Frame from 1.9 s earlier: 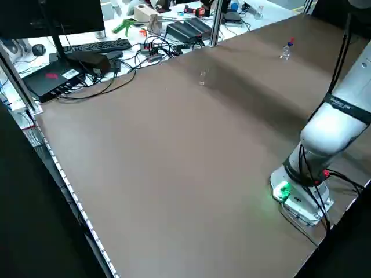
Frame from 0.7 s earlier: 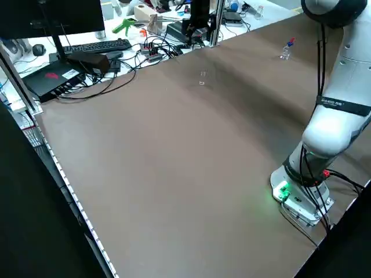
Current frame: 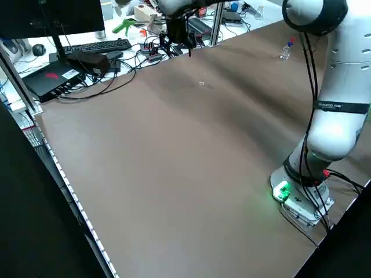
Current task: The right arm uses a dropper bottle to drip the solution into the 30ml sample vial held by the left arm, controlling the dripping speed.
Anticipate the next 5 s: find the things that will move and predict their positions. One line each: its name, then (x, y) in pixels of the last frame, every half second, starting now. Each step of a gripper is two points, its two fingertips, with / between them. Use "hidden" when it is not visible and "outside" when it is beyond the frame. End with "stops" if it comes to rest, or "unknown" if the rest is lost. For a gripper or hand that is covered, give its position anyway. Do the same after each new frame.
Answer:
left gripper: (169, 57)/(190, 56) (175, 55)/(193, 56) (177, 55)/(193, 58) (171, 60)/(188, 65) (174, 64)/(190, 70) (183, 67)/(198, 74) (192, 70)/(207, 78) (194, 71)/(209, 78) (196, 72)/(210, 78) (198, 75)/(207, 79) (199, 76)/(205, 79)

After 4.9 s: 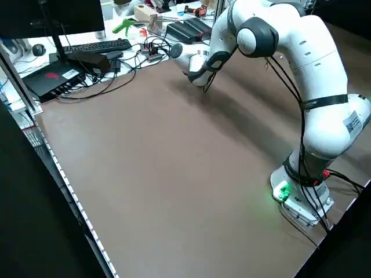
left gripper: (199, 76)/(205, 79) (199, 76)/(205, 79) (199, 76)/(205, 79) (199, 76)/(205, 79) (205, 71)/(210, 74) (215, 62)/(220, 65) (224, 52)/(230, 55) (237, 47)/(243, 50) (252, 45)/(257, 48) (266, 43)/(272, 46) (273, 42)/(279, 45)
right gripper: outside outside outside outside outside outside (291, 38)/(294, 40) (292, 35)/(295, 37) (294, 29)/(297, 31) (295, 24)/(299, 25) (295, 20)/(299, 22)

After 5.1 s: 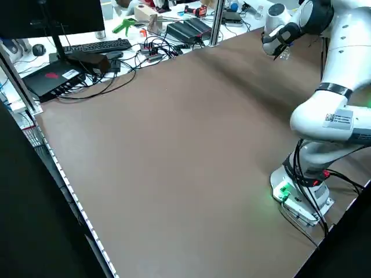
left gripper: (275, 42)/(281, 45) (275, 42)/(281, 45) (275, 42)/(281, 45) (275, 42)/(281, 45) (275, 42)/(281, 45) (275, 42)/(281, 45) (275, 42)/(281, 45) (275, 42)/(281, 45) (275, 42)/(281, 45) (268, 43)/(274, 46) (258, 45)/(264, 48)
right gripper: (295, 20)/(299, 21) (292, 20)/(295, 22) (289, 21)/(293, 23) (287, 22)/(291, 24) (285, 23)/(289, 25) (285, 23)/(288, 25) (285, 23)/(288, 25) (285, 23)/(288, 25) (285, 23)/(288, 25) (288, 22)/(292, 24) (293, 20)/(296, 22)

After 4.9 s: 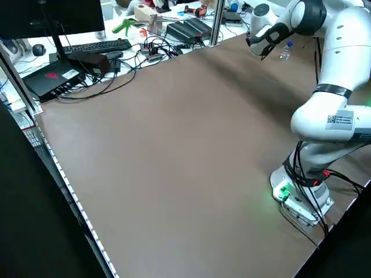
left gripper: (261, 44)/(267, 47) (241, 49)/(247, 52) (223, 57)/(229, 60) (206, 67)/(212, 70) (198, 72)/(203, 75) (196, 74)/(202, 77) (195, 74)/(202, 78) (187, 68)/(202, 75) (191, 57)/(208, 61) (195, 46)/(215, 46) (200, 34)/(221, 31)

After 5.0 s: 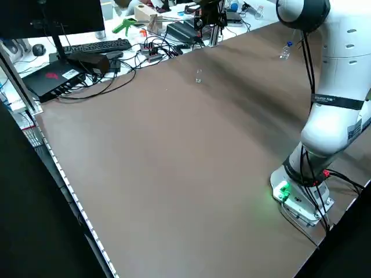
dropper with red bulb: (294, 31) (294, 31) (294, 31) (294, 30) (294, 30) (296, 30) (295, 31) (293, 33) (292, 36) (290, 40) (289, 45)
left gripper: (200, 34)/(221, 31) (206, 30)/(225, 27) (211, 25)/(229, 23) (214, 20)/(232, 17) (213, 15)/(231, 13) (210, 13)/(228, 11) (211, 13)/(229, 11) (212, 13)/(229, 11) (212, 14)/(229, 12) stops
right gripper: (296, 21)/(300, 23) (296, 22)/(299, 23) (295, 22)/(299, 24) (295, 21)/(299, 23) (295, 21)/(300, 22) (296, 21)/(300, 23) (296, 23)/(300, 24) (295, 24)/(299, 26) (294, 25)/(298, 27) (293, 27)/(297, 28) (292, 29)/(297, 30)

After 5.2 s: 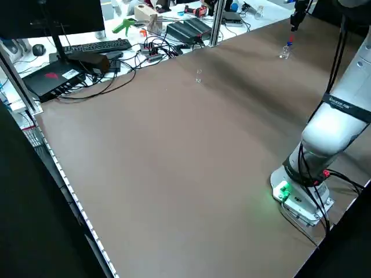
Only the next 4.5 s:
right gripper: (292, 30)/(296, 31) (294, 21)/(299, 23) (297, 13)/(301, 15) (299, 7)/(303, 8) outside outside outside outside outside outside

